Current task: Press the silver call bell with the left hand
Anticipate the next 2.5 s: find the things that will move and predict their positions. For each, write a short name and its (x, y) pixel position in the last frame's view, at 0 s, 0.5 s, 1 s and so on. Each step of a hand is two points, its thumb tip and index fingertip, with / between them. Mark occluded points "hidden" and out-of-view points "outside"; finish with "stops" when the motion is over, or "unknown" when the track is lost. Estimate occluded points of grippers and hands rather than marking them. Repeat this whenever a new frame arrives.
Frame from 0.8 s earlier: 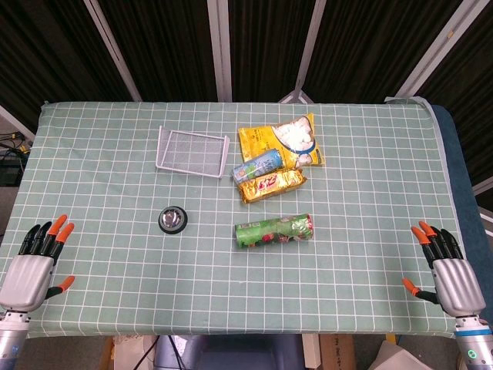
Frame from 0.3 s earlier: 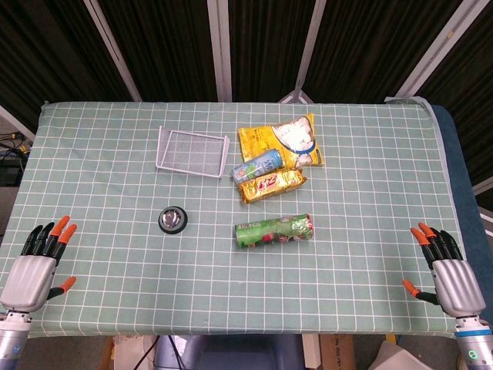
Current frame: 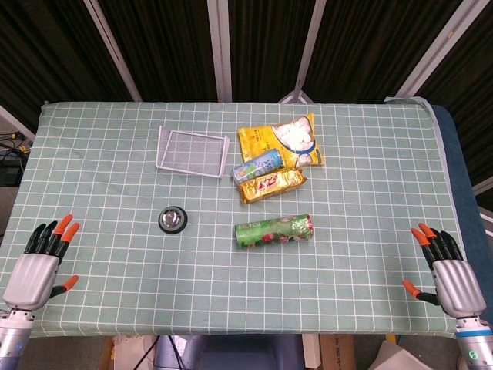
left robot hand: (77, 276)/(78, 224) (120, 252)/(131, 211) (151, 239)/(168, 206) (159, 239)/(176, 207) (152, 235)/(167, 200) (139, 234)/(150, 194)

